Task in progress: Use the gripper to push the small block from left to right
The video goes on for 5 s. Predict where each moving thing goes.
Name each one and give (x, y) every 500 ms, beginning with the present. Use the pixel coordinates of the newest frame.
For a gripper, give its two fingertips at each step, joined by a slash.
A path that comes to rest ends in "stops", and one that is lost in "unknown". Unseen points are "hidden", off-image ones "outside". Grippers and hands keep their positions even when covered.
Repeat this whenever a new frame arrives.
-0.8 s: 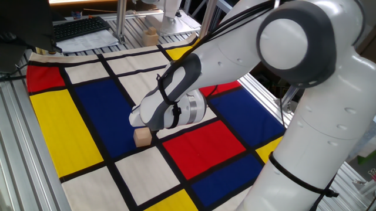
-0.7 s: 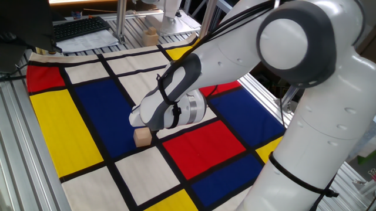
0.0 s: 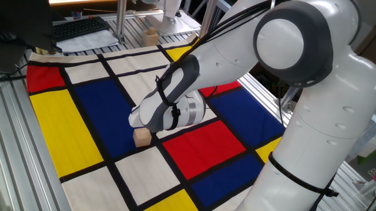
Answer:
gripper: (152, 136)/(152, 136) (152, 136)/(152, 136) (152, 136)/(152, 136) (152, 133)/(152, 133) (150, 132)/(150, 132) (147, 132)/(147, 132) (147, 132)/(147, 132) (150, 129)/(150, 129) (163, 122)/(163, 122) (180, 113)/(180, 113) (194, 101)/(194, 101)

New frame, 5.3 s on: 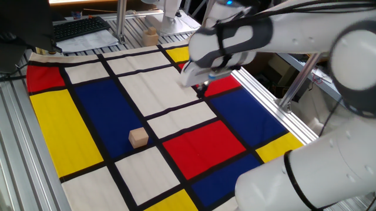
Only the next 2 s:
gripper: (200, 97)/(200, 97) (202, 96)/(202, 96) (198, 97)/(198, 97) (190, 96)/(190, 96) (189, 96)/(189, 96)

